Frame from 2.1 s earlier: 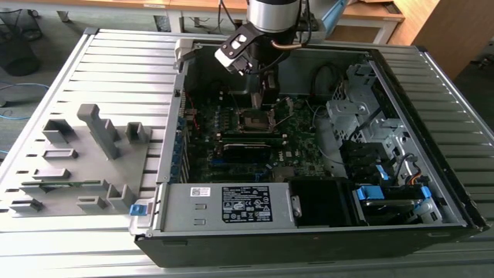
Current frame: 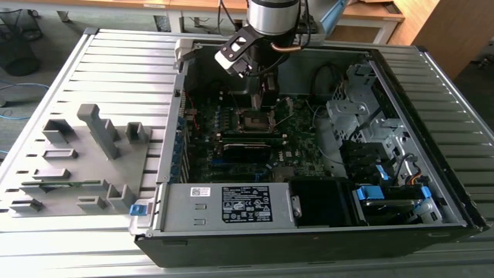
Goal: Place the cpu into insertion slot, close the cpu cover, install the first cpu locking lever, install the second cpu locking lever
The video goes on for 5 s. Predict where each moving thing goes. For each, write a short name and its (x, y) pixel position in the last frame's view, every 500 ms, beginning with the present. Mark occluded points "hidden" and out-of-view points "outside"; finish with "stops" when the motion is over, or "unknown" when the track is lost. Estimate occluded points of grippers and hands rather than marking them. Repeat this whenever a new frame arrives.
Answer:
square silver CPU: (261, 102) (261, 102) (261, 102) (261, 103) (261, 103) (260, 105) (260, 106) (260, 107) (259, 109) stops

